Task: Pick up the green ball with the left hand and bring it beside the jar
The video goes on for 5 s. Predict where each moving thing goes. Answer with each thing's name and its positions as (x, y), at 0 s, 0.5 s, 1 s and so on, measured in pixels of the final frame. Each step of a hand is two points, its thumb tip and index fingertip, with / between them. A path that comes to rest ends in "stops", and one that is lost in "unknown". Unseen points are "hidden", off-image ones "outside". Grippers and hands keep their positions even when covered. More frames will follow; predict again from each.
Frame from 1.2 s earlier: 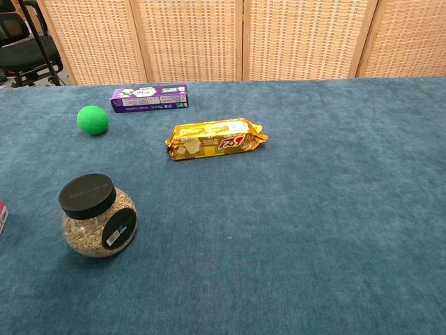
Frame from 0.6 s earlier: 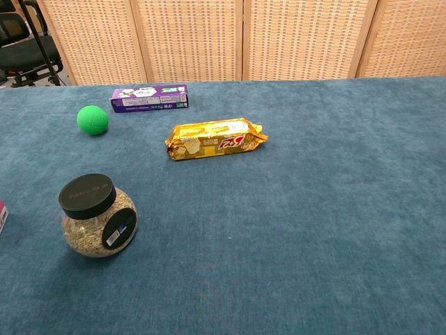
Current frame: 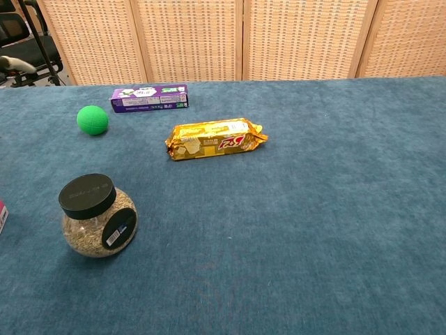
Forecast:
green ball: (93, 120) (93, 120) (93, 120) (93, 120) (86, 111) (89, 82) (55, 122) (70, 146) (77, 162) (74, 171) (69, 170)
five-fingered robot hand: (0, 120)/(36, 70) (57, 121)/(80, 68) (88, 132)/(105, 84) (97, 131)/(107, 109) (93, 116)/(96, 99) (93, 89)/(98, 68) (47, 138)/(63, 112) (58, 167)/(77, 137) (63, 185)/(83, 154) (62, 196)/(84, 163) (59, 198)/(88, 157)

